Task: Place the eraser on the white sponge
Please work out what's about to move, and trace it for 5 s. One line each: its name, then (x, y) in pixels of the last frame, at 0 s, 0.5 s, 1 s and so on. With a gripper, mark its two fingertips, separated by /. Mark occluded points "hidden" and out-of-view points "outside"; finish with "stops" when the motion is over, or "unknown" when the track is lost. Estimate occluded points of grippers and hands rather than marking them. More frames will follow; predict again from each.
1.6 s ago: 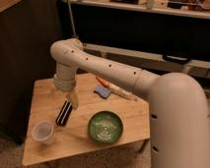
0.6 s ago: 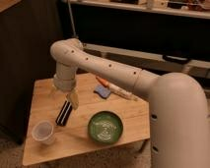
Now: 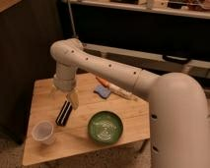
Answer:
robot's right gripper: (73, 109)/(51, 98) (73, 109)/(51, 98) (77, 109)/(54, 98) (81, 109)/(57, 100) (82, 108)/(60, 98) (82, 108)/(60, 101) (78, 108)/(57, 104) (75, 110)/(53, 107) (72, 110)/(51, 109) (72, 113)/(52, 112) (66, 114)/(59, 114)

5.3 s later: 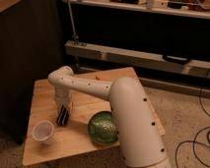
black eraser with white stripes: (65, 113) (73, 98) (86, 87) (95, 87) (104, 86) (112, 88) (127, 92) (136, 90) (129, 88) (114, 80) (113, 80)
robot's right gripper: (64, 111)/(63, 111) (73, 97)/(71, 97) (85, 87)/(84, 86) (95, 85)/(94, 85) (103, 86)/(102, 85) (112, 87)/(111, 87) (126, 91)/(125, 90) (133, 88)/(132, 87) (123, 85)/(122, 84) (110, 78)/(109, 77) (109, 79)/(108, 78)

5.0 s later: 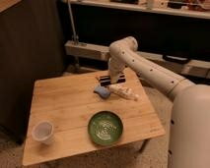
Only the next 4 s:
black eraser with white stripes: (113, 80) (101, 86) (103, 84) (106, 83) (105, 86) (105, 87) (105, 88) (104, 87) (103, 90)
robot's right gripper: (109, 79)/(108, 78) (96, 84)/(96, 83) (98, 83)/(98, 82) (104, 80)/(104, 79) (104, 84)/(104, 83) (104, 85)/(104, 84) (102, 87)/(104, 82) (99, 92)/(105, 78) (98, 93)/(104, 78)

